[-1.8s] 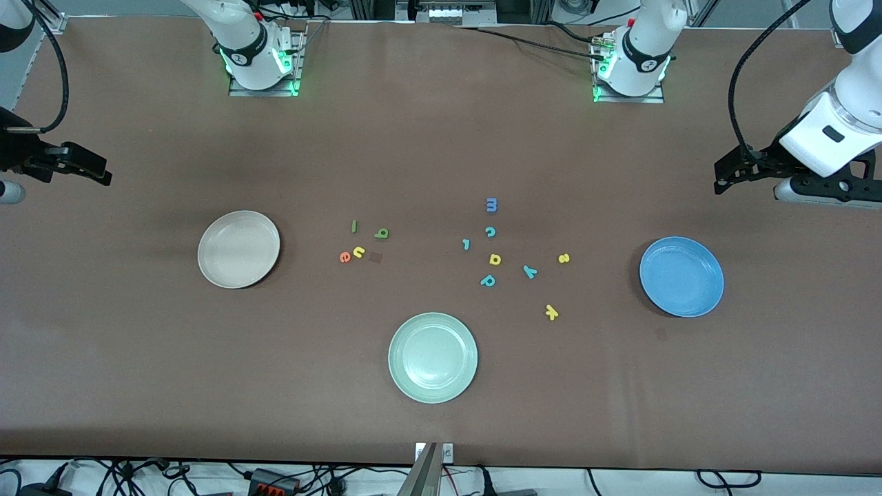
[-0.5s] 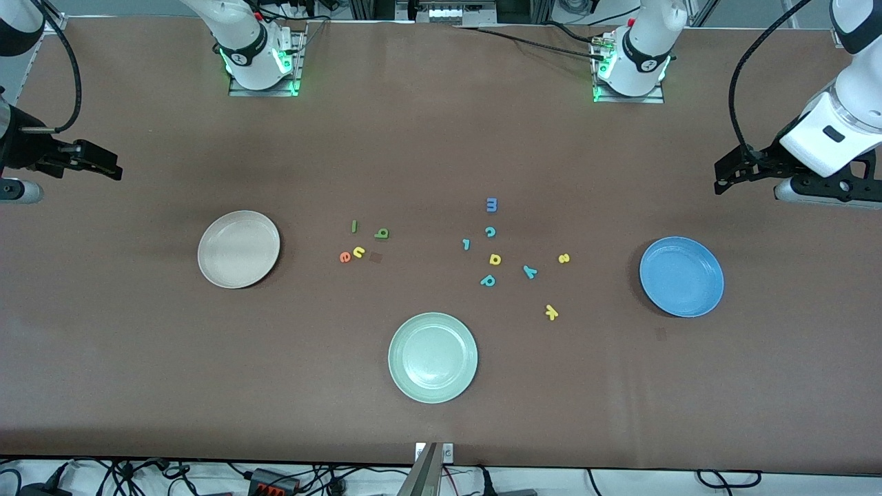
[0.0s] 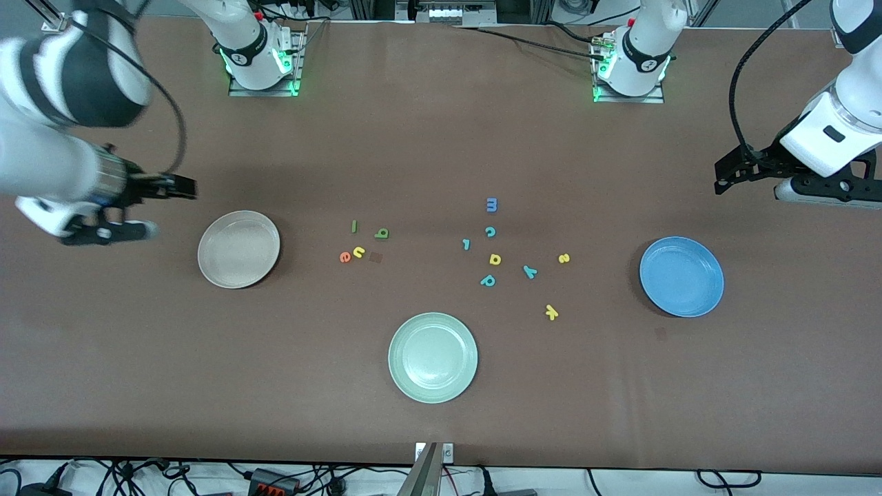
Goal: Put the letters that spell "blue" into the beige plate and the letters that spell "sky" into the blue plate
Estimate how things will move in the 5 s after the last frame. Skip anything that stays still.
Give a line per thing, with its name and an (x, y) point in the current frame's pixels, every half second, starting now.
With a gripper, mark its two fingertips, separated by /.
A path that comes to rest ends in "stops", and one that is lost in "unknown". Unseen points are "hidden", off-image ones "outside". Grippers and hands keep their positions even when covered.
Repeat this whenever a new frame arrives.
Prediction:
green letter l: (354, 226) (354, 226) (354, 226) hidden hidden hidden hidden hidden hidden hidden (237, 252)
yellow letter k: (551, 313) (551, 313) (551, 313) (551, 313) hidden hidden hidden hidden hidden hidden (656, 267)
robot's left gripper: (718, 190)/(773, 195) (680, 189)/(730, 197) (610, 233)/(653, 245) (564, 296)/(602, 290) (538, 309)/(569, 293) (542, 315)/(558, 305) (550, 314)/(557, 309) (595, 289)/(605, 287) (646, 264)/(656, 264) (644, 262)/(667, 263) (568, 246)/(604, 255)
robot's right gripper: (144, 200)/(192, 196) (238, 221)/(279, 216) (288, 223)/(325, 220) (322, 228)/(355, 227) (333, 227)/(359, 226) (341, 226)/(358, 225) (348, 227)/(352, 227) (301, 248)/(305, 248) (243, 245)/(247, 246) (229, 253)/(255, 253) (305, 242)/(343, 240)

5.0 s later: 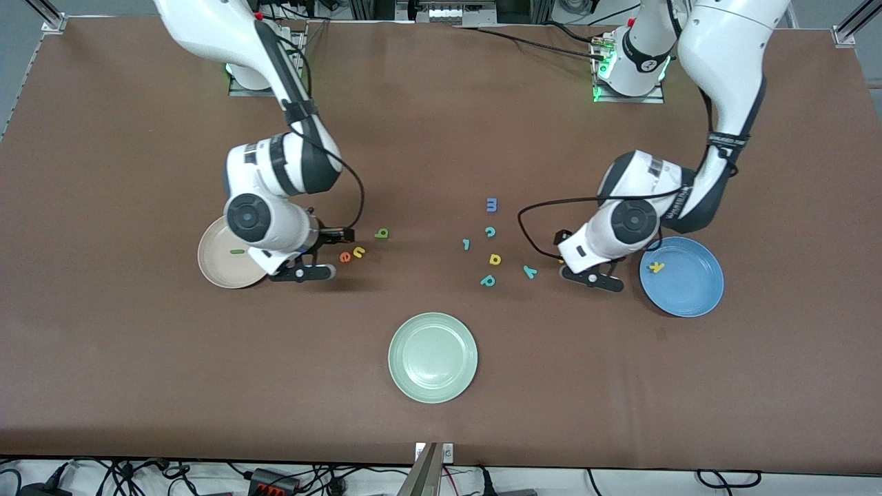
green letter b: (382, 234) hidden hidden hidden hidden hidden hidden hidden hidden hidden (249, 241)
robot's left gripper: (566, 245)/(603, 255) (542, 250)/(577, 254) (552, 256)/(578, 257) (559, 259)/(569, 259) (586, 259)/(597, 259) (673, 266)/(685, 265) (653, 266)/(684, 265) (546, 259)/(584, 263) (517, 269)/(553, 270) (521, 268)/(543, 268) (522, 271)/(534, 271)
robot's right gripper: (307, 242)/(344, 240) (352, 233)/(387, 238) (365, 234)/(399, 239) (371, 234)/(397, 238) (378, 235)/(393, 237) (379, 237)/(390, 238) (344, 246)/(355, 247) (249, 244)/(261, 243) (237, 241)/(252, 240) (266, 254)/(305, 254) (333, 242)/(368, 248)

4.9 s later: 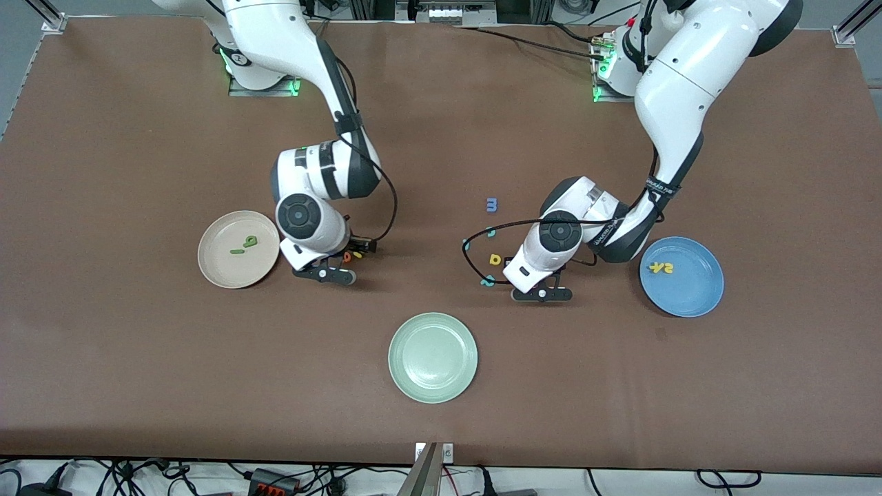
yellow letter u: (358, 252) (358, 252) hidden hidden hidden hidden hidden hidden (265, 238) hidden (265, 238)
robot's left gripper: (521, 271)/(536, 271) (537, 275)/(542, 275) (609, 276)/(614, 276) (681, 269)/(688, 269) (664, 270)/(699, 272) (674, 249)/(724, 254) (685, 233)/(739, 240) (714, 219)/(770, 221) (725, 184)/(780, 184) (719, 186)/(774, 187) (718, 187)/(772, 187)
robot's right gripper: (330, 243)/(366, 249) (350, 242)/(380, 251) (348, 246)/(370, 258) (353, 247)/(369, 256) (357, 250)/(366, 254) (313, 242)/(322, 246) (252, 233)/(261, 234) (242, 234)/(263, 238) (270, 259)/(307, 260) (313, 264)/(349, 261) (333, 260)/(363, 256)

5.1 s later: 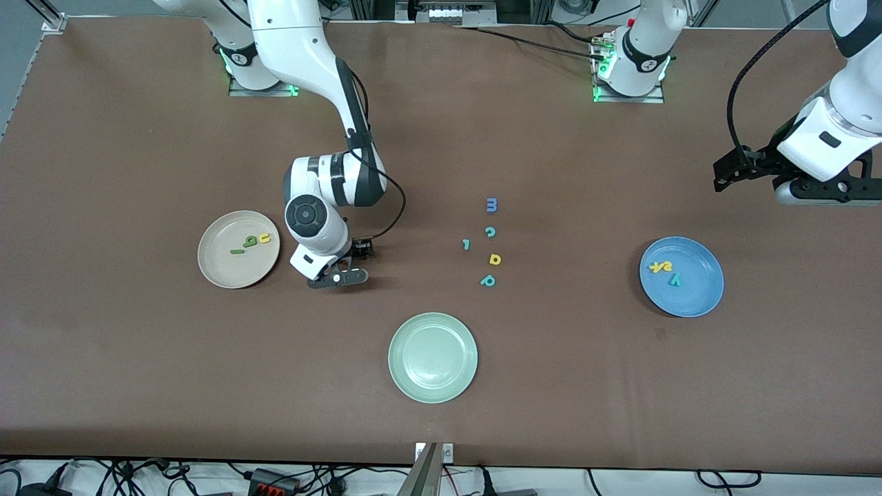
robot's left gripper: (718, 187)/(772, 187) (718, 173)/(772, 173) (723, 167)/(777, 166) (716, 166)/(770, 166) (717, 169)/(771, 169) (719, 171)/(773, 172) (723, 181)/(777, 181) (721, 182)/(776, 182) (722, 181)/(777, 182) (723, 181)/(779, 182) (726, 192)/(782, 192)
robot's right gripper: (334, 261)/(363, 256) (340, 261)/(358, 259) (340, 261)/(359, 258) (340, 259)/(358, 257) (340, 254)/(351, 253) (306, 257)/(317, 256) (226, 245)/(237, 243) (210, 244)/(231, 240) (187, 253)/(227, 251) (186, 261)/(228, 257) (188, 275)/(232, 270)

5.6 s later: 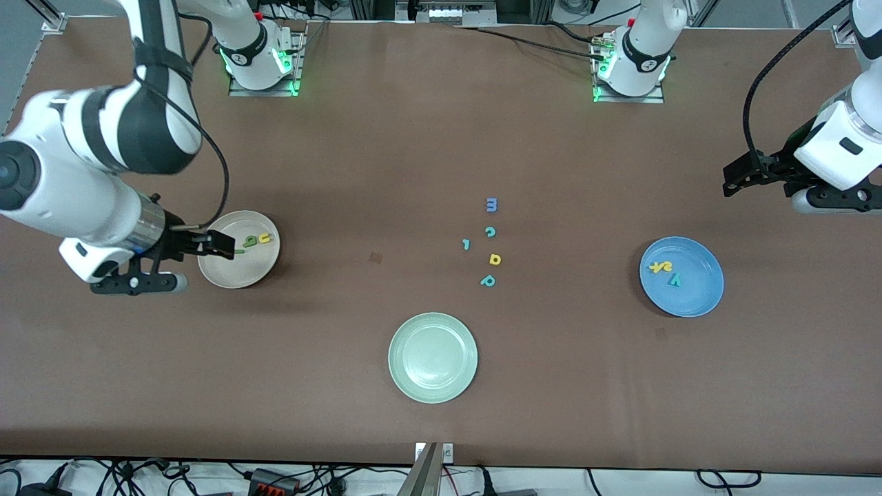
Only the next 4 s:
robot's right gripper: (184, 257)/(230, 255) (92, 233)/(145, 234) (36, 208)/(90, 211) (42, 193)/(96, 197) (43, 180)/(98, 183) (46, 174)/(101, 178) (52, 174)/(106, 177) (51, 174)/(105, 177) (40, 170)/(93, 175)

